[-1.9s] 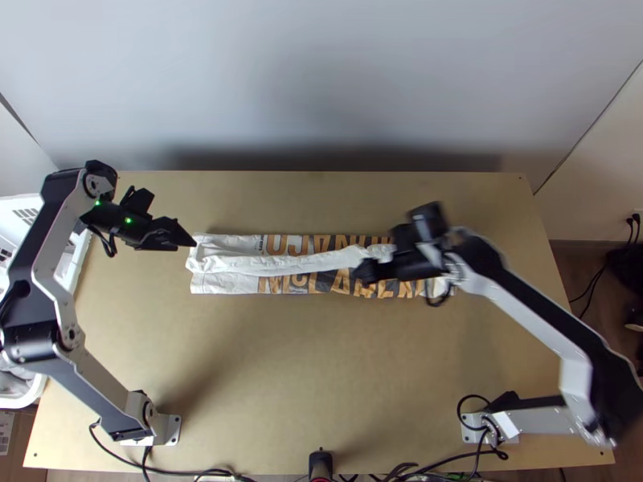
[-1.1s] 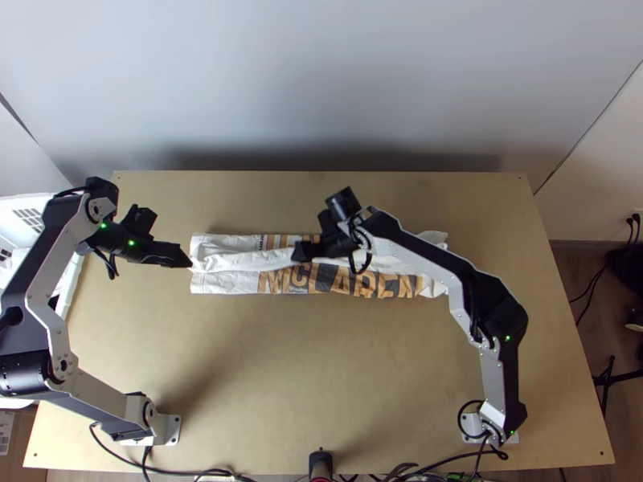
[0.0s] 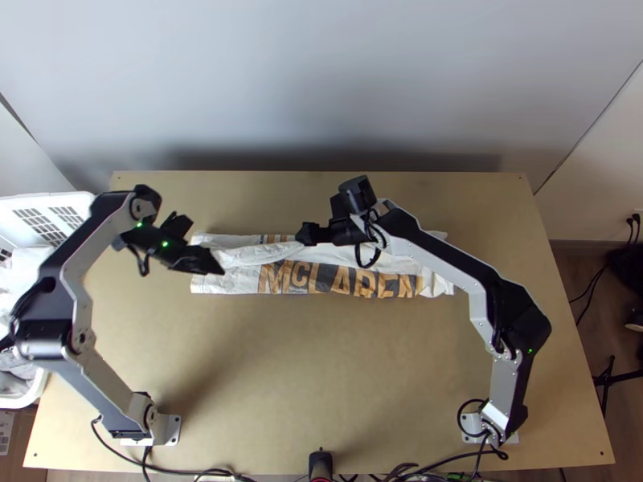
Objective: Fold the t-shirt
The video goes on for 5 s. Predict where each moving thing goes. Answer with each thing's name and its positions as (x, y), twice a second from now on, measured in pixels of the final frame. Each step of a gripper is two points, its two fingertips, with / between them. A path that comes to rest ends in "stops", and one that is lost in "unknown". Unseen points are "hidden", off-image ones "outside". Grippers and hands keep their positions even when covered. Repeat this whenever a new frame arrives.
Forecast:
robot's left gripper: (206, 279)/(224, 278) (214, 264)/(234, 264) (202, 216)/(225, 217) (216, 258)/(236, 255) (218, 264)/(239, 263) (202, 217)/(223, 213) (209, 253)/(232, 251) (201, 260)/(227, 263) (211, 234)/(235, 235) (208, 222)/(231, 217) (175, 252)/(199, 250)
robot's right gripper: (291, 238)/(319, 238) (299, 231)/(327, 233) (303, 238)/(331, 239) (303, 242)/(331, 243) (303, 244)/(331, 245) (295, 254)/(323, 254) (281, 260)/(310, 260) (281, 258)/(309, 258) (282, 263)/(310, 262) (280, 264)/(309, 263) (303, 242)/(332, 242)

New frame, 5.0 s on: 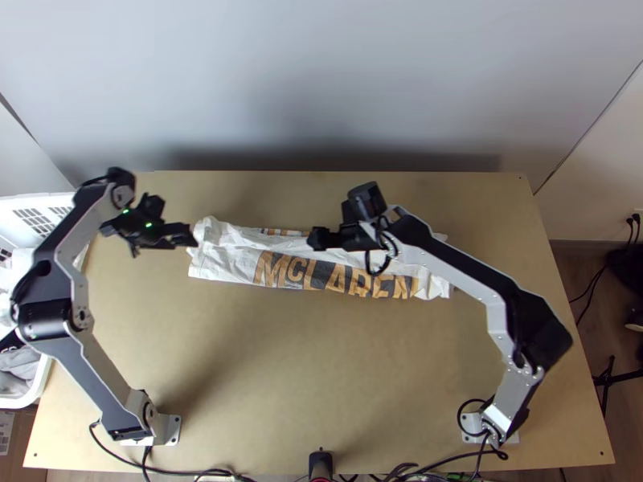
white printed t-shirt: (318, 260) (318, 260) (318, 260) (318, 260) (319, 260) (320, 260) (320, 258) (325, 255) (337, 253) (355, 253) (370, 255)
robot's left gripper: (175, 252)/(199, 250) (165, 262)/(186, 256) (181, 255)/(197, 247) (188, 253)/(203, 246) (199, 255)/(216, 252) (215, 251)/(216, 250) (214, 243)/(216, 243) (224, 221)/(225, 221) (257, 221)/(258, 222) (303, 213)/(304, 214) (360, 223)/(361, 224)
robot's right gripper: (303, 242)/(332, 242) (301, 248)/(331, 247) (272, 256)/(301, 255) (266, 257)/(295, 256) (267, 258)/(295, 257) (268, 258)/(296, 258) (274, 257)/(302, 258) (285, 242)/(313, 243) (331, 208)/(361, 212) (367, 211)/(397, 217) (400, 215)/(430, 223)

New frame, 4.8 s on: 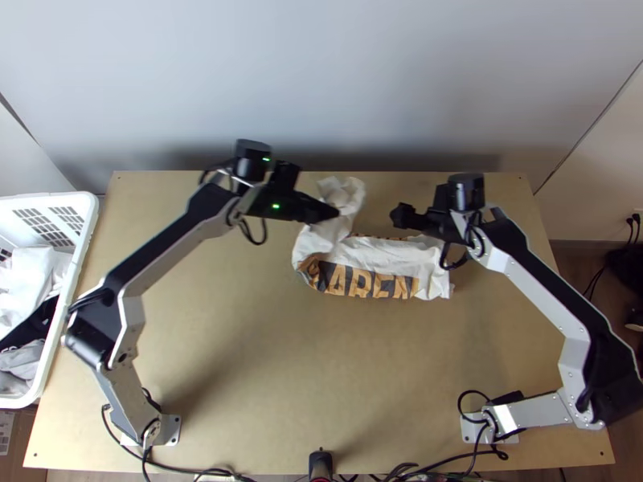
white printed t-shirt: (365, 254) (378, 257) (385, 261) (385, 265) (385, 265) (385, 265) (385, 265) (386, 266) (386, 266) (386, 266) (397, 270)
robot's left gripper: (338, 218)/(339, 218) (390, 231)/(391, 232) (417, 256)/(418, 257) (412, 272)/(427, 284) (417, 245)/(438, 257) (353, 240)/(374, 252) (319, 242)/(338, 261) (312, 236)/(332, 255) (312, 233)/(332, 252) (314, 231)/(334, 251) (311, 240)/(332, 255)
robot's right gripper: (385, 213)/(415, 219) (430, 212)/(460, 223) (476, 206)/(507, 221) (476, 213)/(508, 227) (457, 217)/(490, 227) (405, 215)/(433, 226) (361, 234)/(384, 251) (411, 234)/(441, 246) (416, 207)/(448, 221) (396, 257)/(421, 278) (430, 248)/(462, 260)

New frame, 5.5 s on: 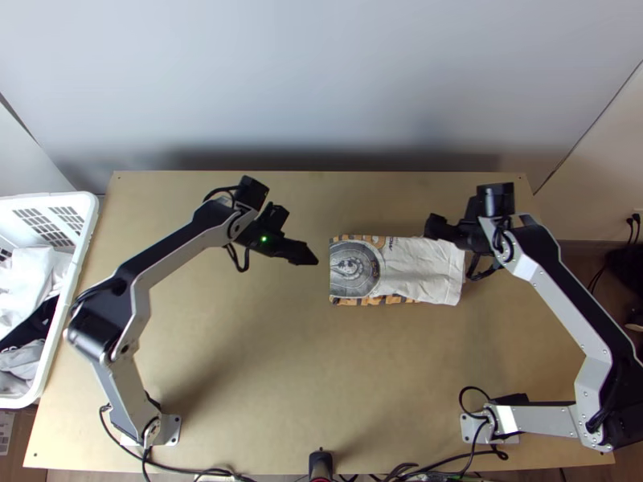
white printed t-shirt: (397, 270) (397, 270) (397, 270) (398, 268) (405, 263) (438, 243) (481, 227) (500, 226) (509, 226) stops
robot's left gripper: (297, 261)/(317, 268) (289, 263)/(310, 273) (283, 257)/(305, 267) (277, 253)/(300, 264) (264, 243)/(287, 253) (258, 239)/(282, 249) (254, 239)/(278, 249) (249, 239)/(273, 250) (248, 238)/(272, 249) (243, 239)/(267, 249) (220, 235)/(247, 251)
robot's right gripper: (422, 226)/(455, 237) (448, 239)/(473, 259) (400, 246)/(432, 250) (359, 287)/(391, 276) (375, 274)/(407, 269) (409, 248)/(440, 254) (450, 221)/(479, 233) (477, 212)/(505, 227) (461, 210)/(491, 222) (442, 194)/(474, 203) (442, 180)/(485, 179)

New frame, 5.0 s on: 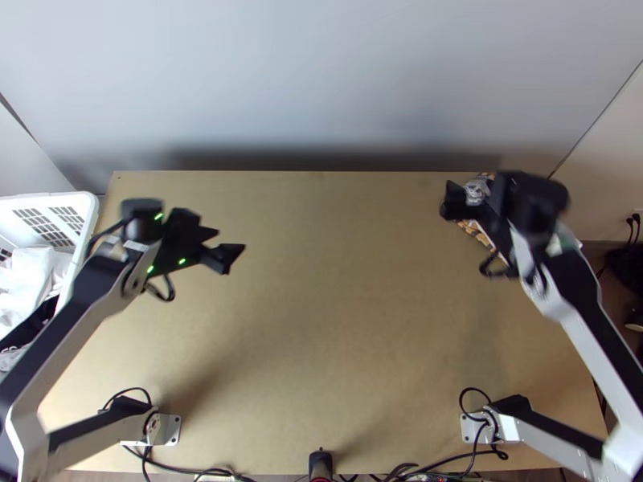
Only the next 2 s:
robot's left gripper: (220, 235)/(247, 251) (163, 253)/(199, 266) (152, 271)/(189, 282) (143, 280)/(181, 289) (143, 294)/(179, 297)
robot's right gripper: (442, 180)/(485, 179) (479, 244)/(524, 242) (484, 278)/(528, 277) (485, 282)/(529, 283) (471, 292)/(512, 292)

